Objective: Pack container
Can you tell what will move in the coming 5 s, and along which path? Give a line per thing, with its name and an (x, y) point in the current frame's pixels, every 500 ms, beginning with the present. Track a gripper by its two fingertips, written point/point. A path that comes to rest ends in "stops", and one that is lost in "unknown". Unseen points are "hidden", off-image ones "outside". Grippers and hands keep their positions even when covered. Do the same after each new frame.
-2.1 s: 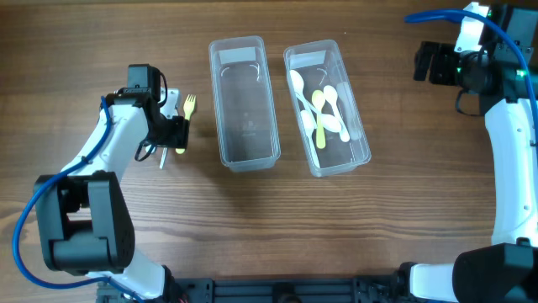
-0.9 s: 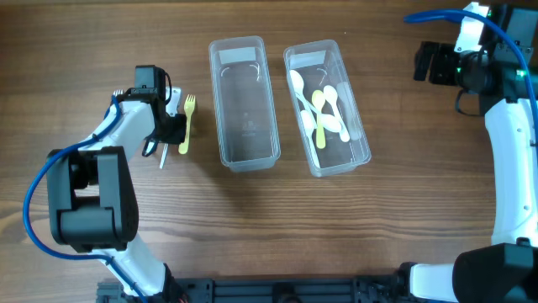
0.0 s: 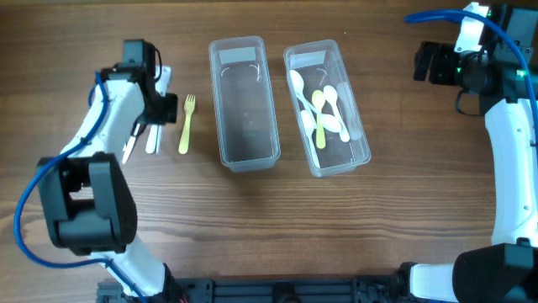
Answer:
translucent plastic fork: (161, 120) (200, 115) (239, 109) (258, 129) stops
robot's left gripper: (162, 114)/(162, 114) (202, 98)/(203, 98) (239, 101)/(241, 101) (213, 94)/(248, 89) (138, 104)/(171, 86) (152, 100)/(176, 93) (171, 116)/(192, 115) (178, 115)/(197, 116) (187, 114)/(197, 115) (190, 113)/(190, 113) (174, 100)/(177, 100)

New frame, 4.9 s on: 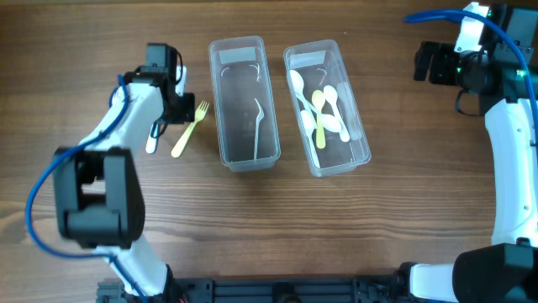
yellow plastic fork: (190, 129) (190, 129) (190, 129) (193, 130) (191, 131) (188, 106) (219, 100) (235, 108) (240, 116) (243, 120) (243, 120)
robot's left gripper: (179, 110)/(179, 110) (161, 97)/(187, 97) (178, 112)/(205, 119) (191, 124)/(202, 128) (191, 124)/(195, 126) (182, 96)/(185, 96) (217, 92)/(219, 92) (232, 99)/(237, 98) (225, 99)/(246, 96) (150, 101)/(178, 97) (145, 105)/(166, 104)

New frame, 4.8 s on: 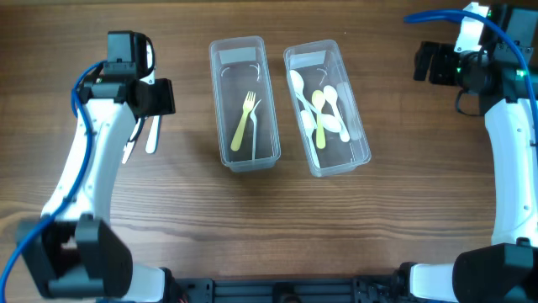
light blue plastic fork: (156, 124) (156, 124) (156, 124) (156, 124) (162, 124) (160, 118) (170, 81) (224, 90) (249, 111) (255, 120) (255, 120)
robot's left gripper: (141, 101)/(165, 98) (151, 113)/(172, 112) (146, 120)/(165, 118) (152, 122)/(171, 120) (160, 122)/(164, 122) (160, 123)/(161, 123) (169, 78)/(171, 77) (235, 90)/(237, 90) (233, 100)/(253, 98) (169, 92)/(196, 90) (128, 104)/(161, 102)

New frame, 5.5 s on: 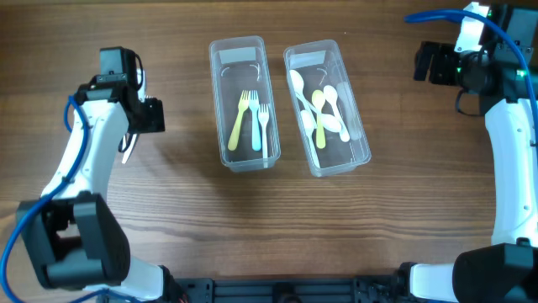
white plastic fork: (137, 129) (137, 129) (137, 129) (137, 129) (140, 129) (137, 118) (155, 110) (199, 115) (243, 119) stops
robot's left gripper: (126, 122)/(156, 120) (132, 120)/(161, 120) (116, 116)/(144, 115) (128, 126)/(151, 125) (140, 124)/(144, 124) (139, 123)/(140, 123) (159, 85)/(159, 85) (240, 82)/(240, 82) (237, 85)/(257, 83) (183, 81)/(207, 74) (116, 93)/(142, 84)

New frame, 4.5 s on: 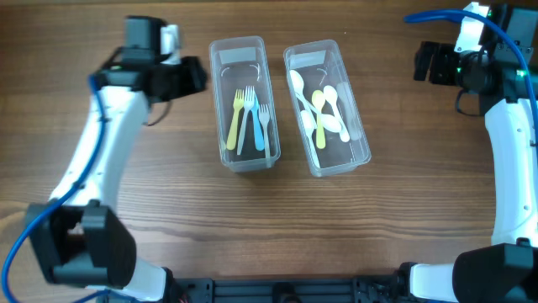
white plastic fork: hidden (120, 120) (120, 120) (121, 120) (123, 120) (123, 114) (136, 88) (211, 80) (243, 90) (247, 107) (245, 110)
robot's left gripper: (174, 81)/(198, 75) (117, 94)/(142, 85) (116, 117)/(140, 108) (113, 123)/(137, 114) (121, 117)/(128, 114) (124, 118)/(125, 118) (133, 80)/(133, 80) (225, 78)/(226, 78) (250, 89)/(252, 89) (226, 88)/(263, 84) (126, 71)/(160, 52)

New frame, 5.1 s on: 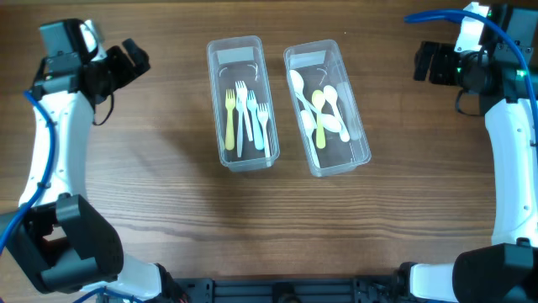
robot's left gripper: (112, 77)/(145, 55) (114, 76)/(145, 54) (114, 76)/(145, 54) (114, 76)/(146, 54) (115, 76)/(146, 54) (115, 76)/(146, 54) (115, 76)/(146, 54) (115, 76)/(146, 54) (115, 76)/(146, 54) (115, 80)/(146, 57) (67, 95)/(121, 84)
robot's right gripper: (417, 57)/(464, 60) (417, 57)/(464, 60) (415, 55)/(479, 47) (481, 148)/outside (400, 139)/(455, 130) (393, 148)/(443, 141) (387, 150)/(436, 143) (377, 157)/(422, 152) stops

